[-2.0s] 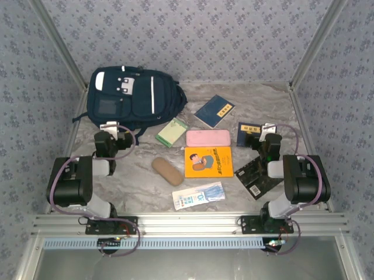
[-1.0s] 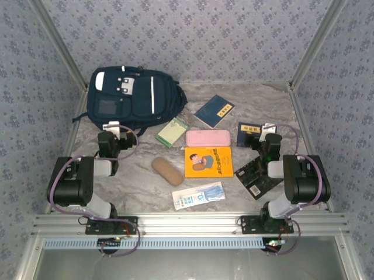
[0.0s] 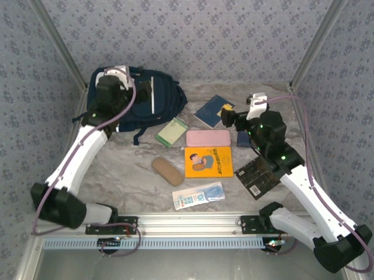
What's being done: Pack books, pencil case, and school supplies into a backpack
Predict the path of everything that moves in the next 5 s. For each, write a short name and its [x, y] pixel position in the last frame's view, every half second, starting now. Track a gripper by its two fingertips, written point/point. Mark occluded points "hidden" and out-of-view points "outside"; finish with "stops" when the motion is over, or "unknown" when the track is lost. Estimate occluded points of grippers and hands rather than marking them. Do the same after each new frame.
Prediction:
navy blue backpack: [136, 97] [136, 98] [137, 99] [137, 99] [137, 100] [142, 97] [152, 111] [159, 126] [154, 132] [147, 135] [139, 139]
left gripper: [109, 85]/[147, 85] [122, 89]/[151, 90] [136, 93]/[154, 96] [137, 93]/[151, 95] [138, 92]/[148, 94] [134, 84]/[141, 85] [139, 94]/[146, 95] [147, 112]/[153, 114] [146, 114]/[156, 116] [143, 111]/[157, 112] [139, 107]/[159, 108]
right gripper: [226, 108]/[263, 107] [222, 127]/[253, 127] [219, 146]/[243, 147] [216, 148]/[239, 149] [213, 151]/[235, 151] [215, 150]/[237, 151] [212, 128]/[235, 130] [205, 103]/[224, 112] [195, 112]/[212, 120] [184, 132]/[199, 137] [174, 152]/[186, 153]

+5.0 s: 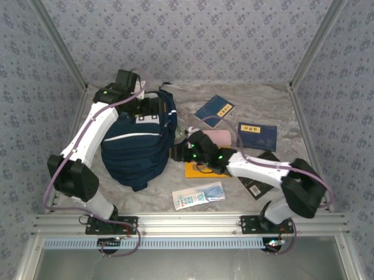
navy blue backpack: [139, 139] [139, 139] [139, 139] [138, 139] [140, 140] [142, 141] [145, 142] [146, 142] [146, 142] [147, 141] [150, 138]
green notepad: [170, 132] [170, 132] [170, 132] [170, 132] [170, 134] [170, 138] [171, 140] [171, 140] [171, 140] hidden hidden
left gripper: [139, 107]/[159, 108] [150, 120]/[165, 127] [151, 136]/[164, 144] [149, 136]/[159, 142] [148, 137]/[156, 142] [146, 139]/[153, 143] [145, 140]/[151, 143] [144, 140]/[150, 143] [144, 139]/[150, 143] [147, 138]/[153, 142] [152, 131]/[158, 135]
right gripper: [174, 152]/[186, 153] [199, 128]/[207, 129] [188, 125]/[201, 125] [183, 112]/[197, 113] [181, 116]/[192, 121] [181, 132]/[188, 141] [180, 143]/[184, 156] [180, 141]/[182, 153] [180, 143]/[182, 152] [177, 149]/[180, 154] [171, 154]/[174, 158]

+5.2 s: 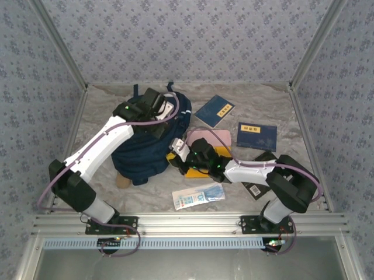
navy blue backpack: [151, 136] [155, 131] [163, 130] [165, 131] [165, 131] [165, 131] [166, 130] [168, 128] [169, 126] [170, 124] [170, 123]
pink pencil case: [208, 138] [210, 138] [216, 137] [219, 136] stops
left gripper: [154, 128]/[160, 131] [159, 119]/[169, 123] [160, 118]/[179, 124] [154, 120]/[170, 127] [154, 124]/[169, 130] [155, 128]/[169, 134] [156, 127]/[168, 131] [158, 122]/[168, 124] [160, 118]/[168, 120] [162, 116]/[169, 117] [162, 115]/[168, 115]
right gripper: [168, 156]/[171, 159] [170, 158]/[173, 161] [186, 154]/[189, 157] [194, 154]/[196, 157] [194, 154]/[197, 157] [194, 154]/[197, 157] [192, 154]/[195, 157] [189, 154]/[191, 157] [184, 153]/[187, 157] [180, 152]/[182, 156] [175, 150]/[178, 154]

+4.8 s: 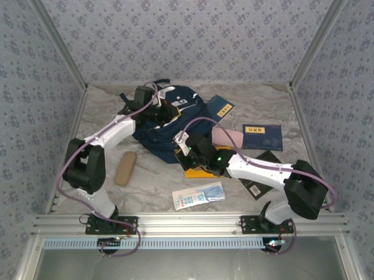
navy blue backpack: [171, 124] [168, 122] [160, 120] [158, 121] [156, 121] [158, 123] [158, 124] [158, 124] [156, 124] stops
left gripper: [163, 116]/[169, 116] [158, 114]/[165, 113] [152, 111]/[158, 110] [152, 111]/[158, 110] [152, 112]/[158, 111] [154, 113]/[160, 112] [154, 114]/[161, 113] [154, 114]/[161, 113] [154, 114]/[161, 112] [145, 113]/[159, 107] [152, 127]/[168, 123]
right gripper: [176, 152]/[179, 155] [176, 146]/[179, 150] [181, 138]/[183, 142] [179, 142]/[183, 146] [178, 143]/[184, 148] [181, 147]/[186, 152] [183, 149]/[186, 153] [187, 146]/[191, 149] [189, 143]/[193, 147] [180, 153]/[189, 160] [193, 134]/[206, 138]

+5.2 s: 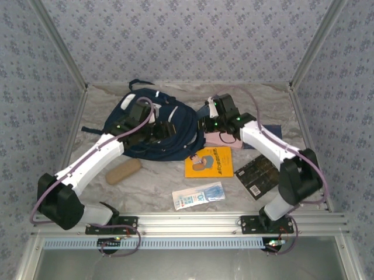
navy blue backpack: [154, 125] [154, 125] [154, 125] [153, 125] [151, 123] [148, 121] stops
left gripper: [156, 134]/[172, 131] [173, 156]/[187, 146] [182, 155]/[194, 143] [184, 152]/[193, 142] [181, 147]/[189, 140] [178, 143]/[184, 138] [175, 143]/[181, 138] [169, 149]/[179, 140] [167, 149]/[182, 139] [158, 142]/[172, 137] [141, 144]/[155, 140]
right gripper: [200, 125]/[214, 126] [206, 131]/[220, 134] [213, 131]/[226, 137] [212, 132]/[225, 138] [205, 132]/[217, 139] [197, 132]/[208, 141] [192, 131]/[201, 142] [190, 132]/[200, 141] [195, 126]/[207, 135] [183, 122]/[197, 125] [171, 123]/[187, 128]

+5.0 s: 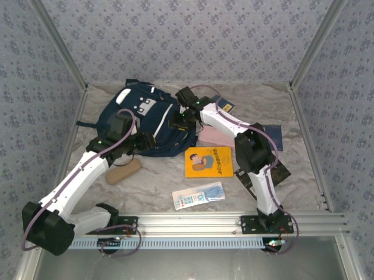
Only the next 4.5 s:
left gripper: [140, 145]/[154, 141] [144, 149]/[157, 144] [147, 148]/[160, 146] [159, 150]/[171, 151] [162, 152]/[174, 153] [163, 148]/[174, 150] [166, 146]/[174, 149] [165, 149]/[171, 151] [160, 152]/[166, 153] [153, 155]/[159, 156]
right gripper: [171, 123]/[186, 128] [167, 124]/[179, 129] [167, 120]/[174, 125] [162, 113]/[167, 118] [161, 111]/[165, 116] [159, 110]/[164, 115] [160, 112]/[165, 117] [162, 114]/[167, 119] [166, 114]/[170, 119] [169, 113]/[174, 118]

